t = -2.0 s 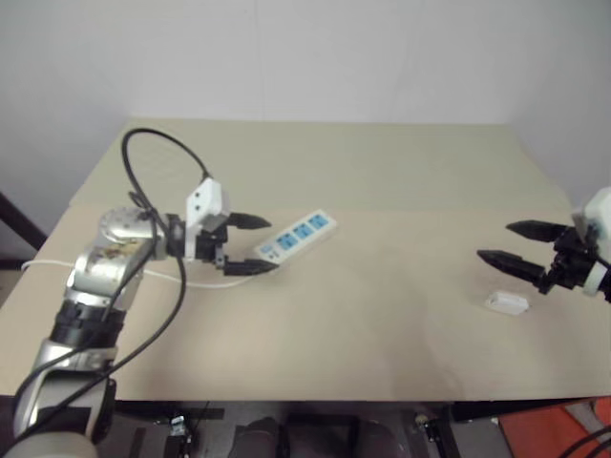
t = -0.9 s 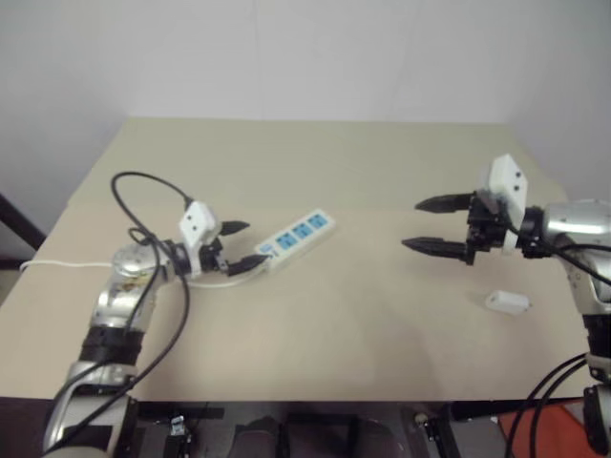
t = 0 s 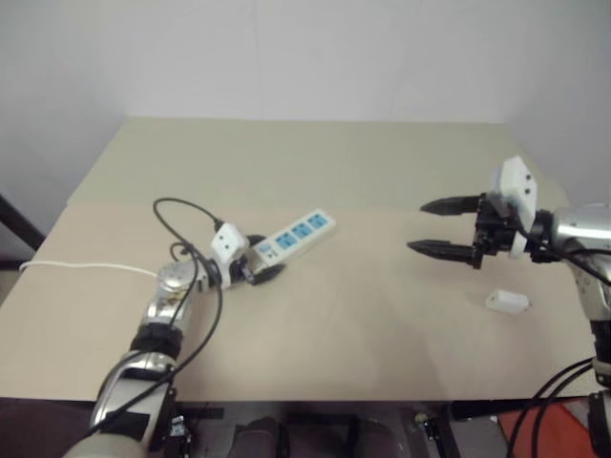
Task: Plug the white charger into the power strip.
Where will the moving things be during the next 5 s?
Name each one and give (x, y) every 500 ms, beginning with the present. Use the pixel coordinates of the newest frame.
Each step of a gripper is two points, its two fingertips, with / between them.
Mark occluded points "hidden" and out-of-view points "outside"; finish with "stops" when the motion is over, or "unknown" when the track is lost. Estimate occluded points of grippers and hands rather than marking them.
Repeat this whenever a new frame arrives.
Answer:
white power strip with blue sockets: (296, 239) (300, 241) (330, 266) (359, 290) (362, 289) (364, 288) (361, 287) (358, 287) (356, 287) (353, 287) (348, 286)
white charger: (507, 302) (507, 302) (511, 303) (511, 303) (511, 303) (511, 303) (511, 303) (507, 301) (462, 283) (406, 262) (350, 260)
left gripper: (266, 238)/(286, 265) (266, 241)/(285, 266) (293, 254)/(305, 284) (321, 273)/(327, 307) (324, 272)/(329, 306) (327, 272)/(331, 305) (324, 272)/(328, 305) (321, 272)/(327, 306) (319, 271)/(324, 305) (317, 269)/(321, 304) (313, 268)/(316, 302)
right gripper: (419, 209)/(406, 244) (424, 208)/(410, 243) (437, 209)/(420, 242) (456, 211)/(438, 246) (481, 239)/(468, 273) (506, 271)/(501, 303) (496, 281)/(495, 312) (489, 288)/(489, 321) (445, 270)/(443, 295) (392, 246)/(389, 264) (337, 245)/(335, 256)

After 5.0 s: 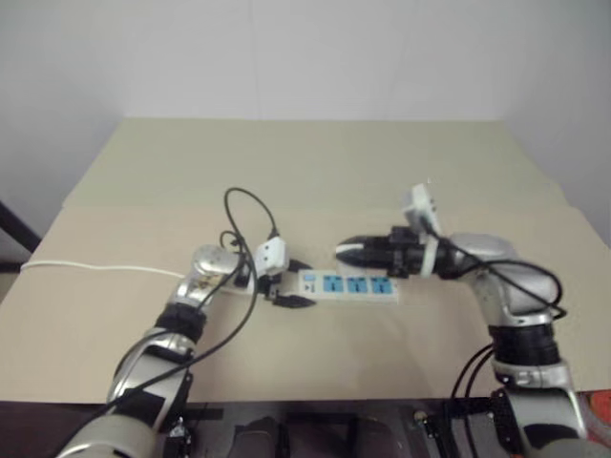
white power strip with blue sockets: (348, 286) (343, 289) (339, 290) (336, 290) (335, 290) (339, 293) (334, 292) stops
white charger: (350, 260) (323, 266) (317, 268) (316, 268) (315, 268) (322, 277) (320, 278) stops
left gripper: (313, 268)/(316, 302) (306, 271)/(310, 306) (301, 273)/(307, 308) (299, 274)/(305, 308) (298, 274)/(304, 308) (301, 276)/(306, 311) (297, 276)/(303, 311) (295, 277)/(301, 313) stops
right gripper: (337, 245)/(335, 256) (311, 252)/(308, 264) (305, 254)/(303, 267) (304, 253)/(302, 266) (303, 253)/(301, 266) (310, 262)/(308, 279) (309, 264)/(307, 281) (309, 265)/(307, 281) (307, 264)/(305, 284) (306, 263)/(304, 289) (305, 261)/(304, 294)

